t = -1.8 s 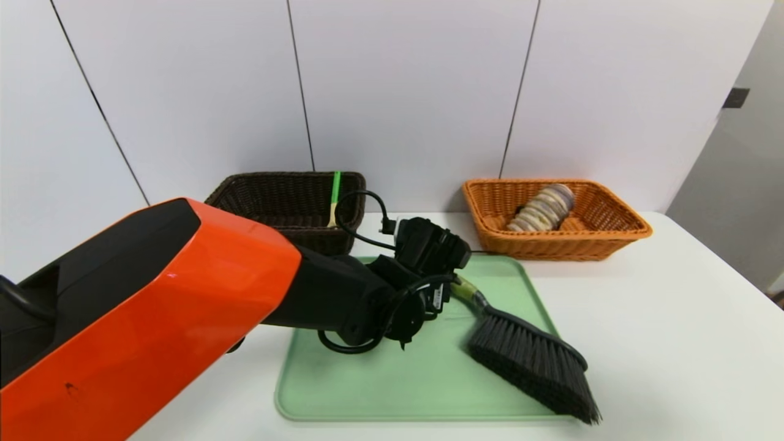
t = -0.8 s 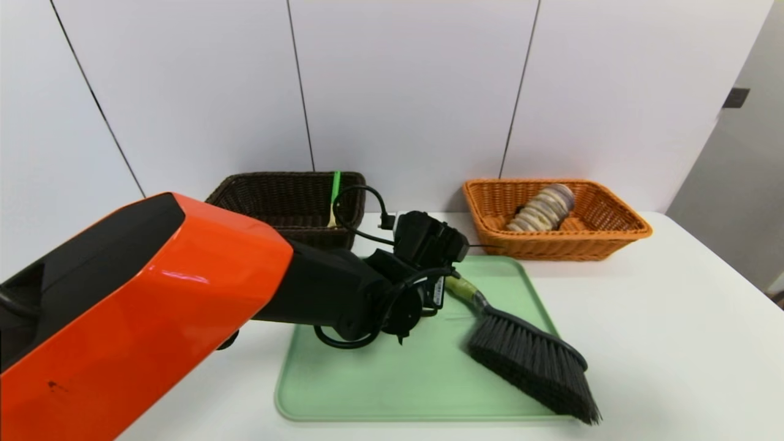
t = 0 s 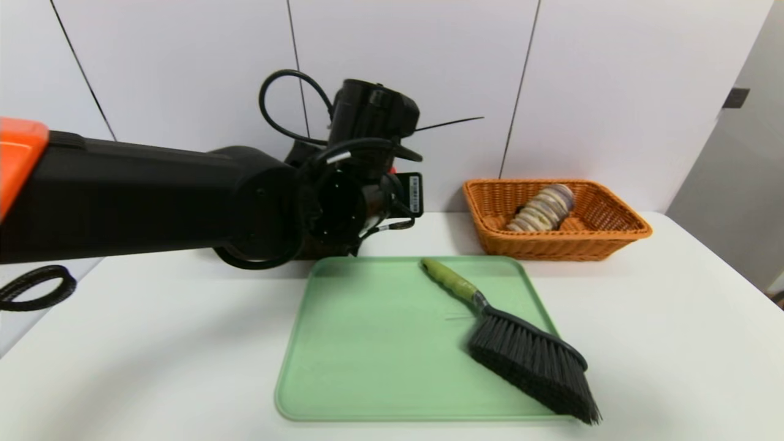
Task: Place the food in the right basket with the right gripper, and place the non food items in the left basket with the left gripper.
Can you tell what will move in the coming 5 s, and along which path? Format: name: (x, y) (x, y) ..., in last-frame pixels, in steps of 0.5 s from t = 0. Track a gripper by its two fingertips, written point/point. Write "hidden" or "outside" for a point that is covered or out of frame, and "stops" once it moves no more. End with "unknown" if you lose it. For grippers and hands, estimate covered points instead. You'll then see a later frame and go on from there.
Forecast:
red toy duck: (387, 174) hidden hidden hidden hidden hidden hidden hidden (272, 219) stops
robot's left gripper: (376, 186)/(398, 185) (299, 150)/(318, 145) (251, 167)/(268, 161) (252, 189)/(268, 185) (254, 195)/(270, 191) (255, 199)/(271, 196) (258, 204)/(274, 201) (260, 204)/(277, 202) (253, 201)/(287, 196) (256, 164)/(302, 158) (322, 144)/(365, 131)

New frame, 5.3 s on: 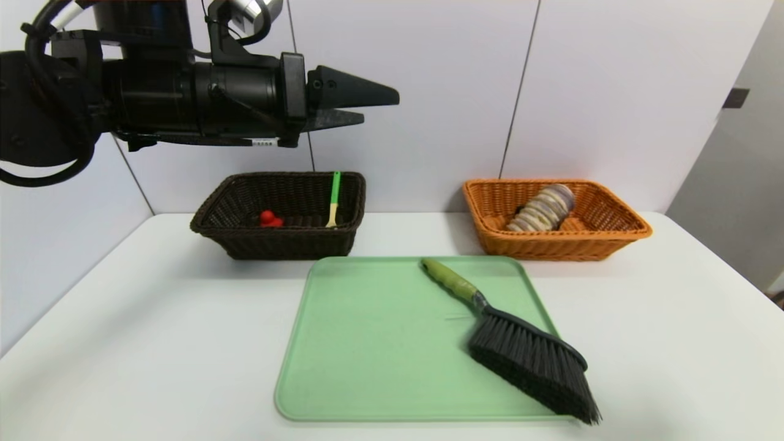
robot's left gripper: (363, 114)/(395, 88) (382, 108)/(415, 86) (407, 92)/(413, 70) (416, 133)/(415, 147) (420, 156)/(417, 164) (429, 187)/(436, 184) (461, 175)/(460, 218) (463, 172)/(475, 191) (412, 194)/(453, 209) (415, 189)/(450, 229) (443, 189)/(474, 242)

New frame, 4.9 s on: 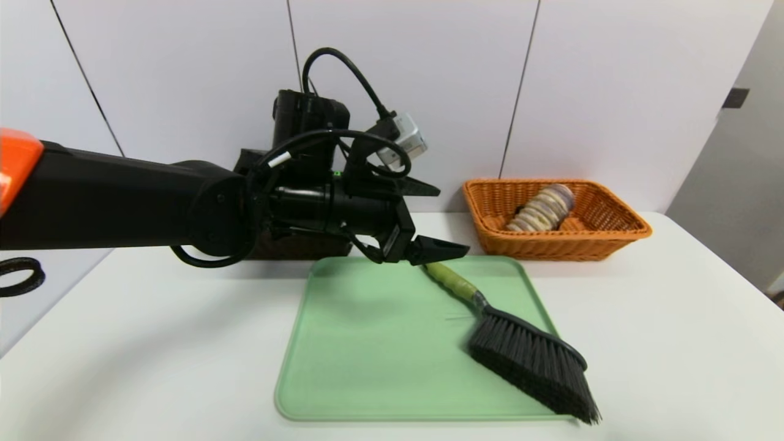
robot's left gripper: (440, 192)/(469, 245) (458, 195)/(490, 248) (451, 219)/(479, 272) (441, 240)/(462, 296) (450, 235)/(467, 294) (449, 244)/(459, 305) (450, 246)/(459, 303) (454, 250)/(463, 306) (455, 250)/(464, 305) (456, 257)/(464, 311) (459, 262)/(471, 315)
robot's right gripper: outside outside outside outside outside (783, 388)/outside (779, 393)/outside (775, 402)/outside (771, 410)/outside (769, 419)/outside (768, 423)/outside

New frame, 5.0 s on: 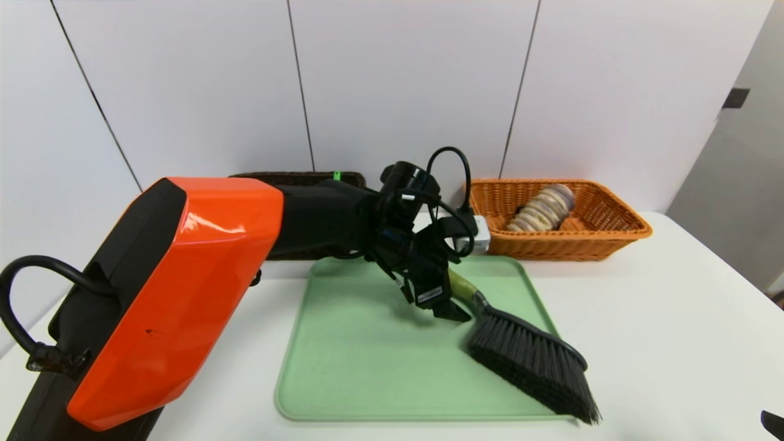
black brush with green handle: (522, 349) (522, 349) (522, 349) (523, 348) (527, 345) (532, 342) (536, 339) stops
robot's left gripper: (459, 262)/(471, 315) (462, 265)/(475, 317) (463, 265)/(477, 316) (465, 275)/(473, 302) (466, 276)/(473, 298) (461, 296)/(462, 297) (463, 291)/(463, 292) (464, 284)/(464, 286) (483, 269)/(484, 271) (477, 250)/(499, 276) (478, 240)/(519, 281)
robot's right gripper: (768, 423)/outside (765, 428)/outside (763, 430)/outside (764, 428)/outside (763, 425)/outside (763, 421)/outside (763, 423)/outside (764, 421)/outside (764, 415)/outside (760, 408)/outside (765, 402)/outside

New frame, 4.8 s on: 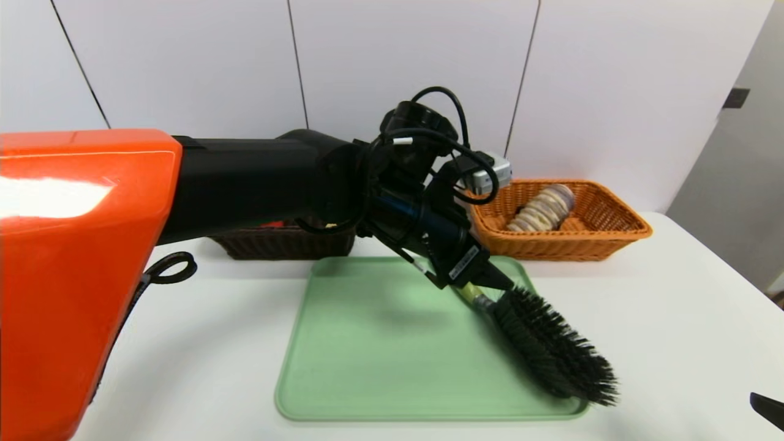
robot's left gripper: (479, 246)/(513, 282) (474, 224)/(520, 263) (492, 247)/(543, 291) (531, 236)/(578, 280) (563, 251)/(618, 292) (580, 262)/(623, 305) (594, 276)/(609, 335) (580, 268)/(591, 318) (560, 259)/(557, 306) (552, 270)/(546, 316) (558, 248)/(569, 276)
robot's right gripper: (761, 406)/outside (771, 402)/outside (773, 406)/outside (774, 411)/outside (779, 411)/outside (781, 412)/outside (783, 416)/outside stops

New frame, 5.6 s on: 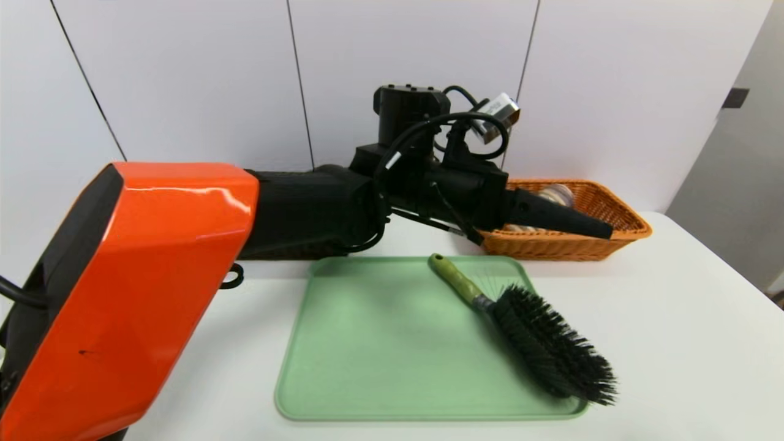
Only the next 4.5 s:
robot's left gripper: (578, 224)/(612, 225) (613, 230)/(697, 167) (563, 249)/(601, 280) (543, 236)/(557, 301) (526, 271)/(528, 333) (530, 260)/(532, 321) (542, 262)/(541, 324) (538, 273)/(538, 332) (533, 281)/(534, 338) (534, 288)/(535, 345)

